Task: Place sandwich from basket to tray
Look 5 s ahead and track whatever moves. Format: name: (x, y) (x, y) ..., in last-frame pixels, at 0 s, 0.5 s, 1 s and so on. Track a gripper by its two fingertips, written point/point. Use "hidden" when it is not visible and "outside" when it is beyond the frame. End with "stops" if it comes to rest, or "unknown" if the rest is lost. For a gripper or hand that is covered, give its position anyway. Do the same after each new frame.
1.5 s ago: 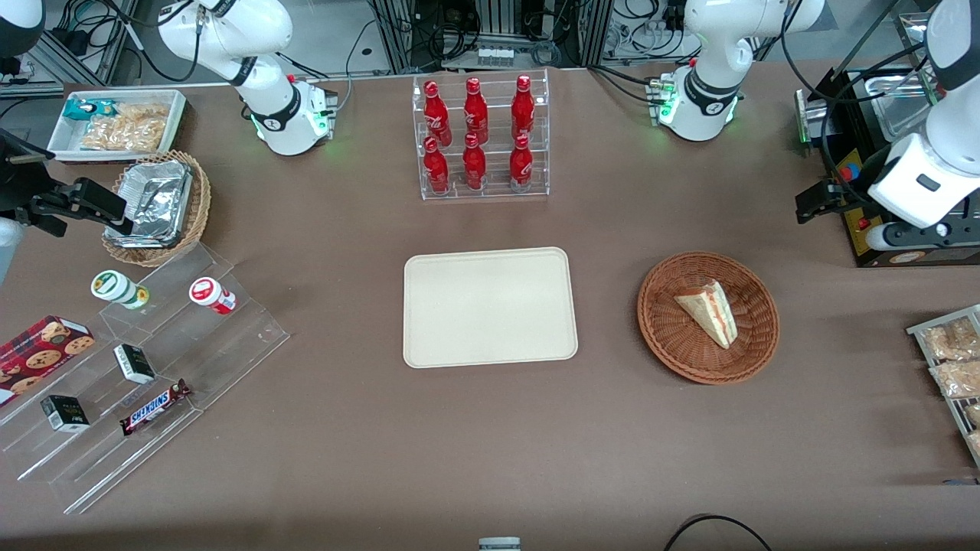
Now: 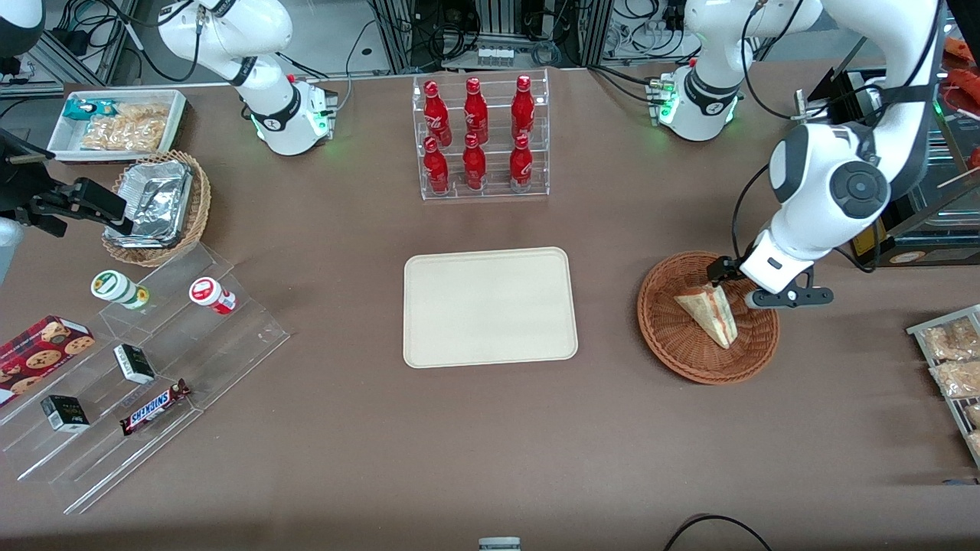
triangular sandwich: (709, 312) (709, 312) (709, 312) (709, 312) (703, 310) (665, 309) (595, 312) (534, 312) (499, 305) (489, 303) (487, 303)
gripper: (716, 283)/(761, 280) (710, 303)/(743, 280) (702, 309)/(726, 279) (695, 313)/(717, 285) (706, 301)/(714, 292) (675, 291)/(683, 288) (597, 289)/(604, 287) (523, 289)/(530, 288) (489, 286)/(496, 285) (484, 285)/(490, 283) (465, 289)/(496, 283)

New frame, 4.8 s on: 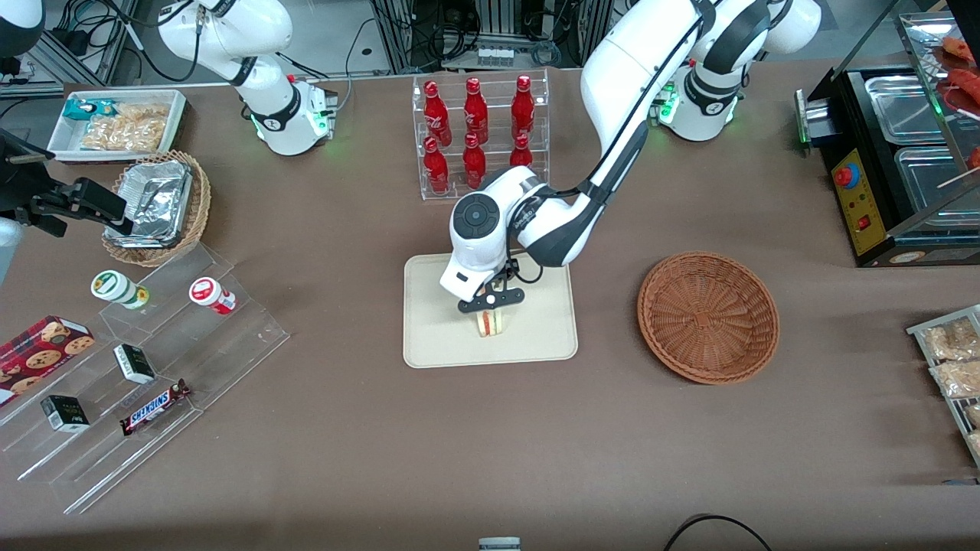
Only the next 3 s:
gripper: (477, 288)/(495, 284) (466, 285)/(508, 275) (529, 286)/(574, 274) (625, 292)/(675, 283) (704, 255)/(758, 248) (760, 220)/(817, 218) (798, 205)/(858, 204)

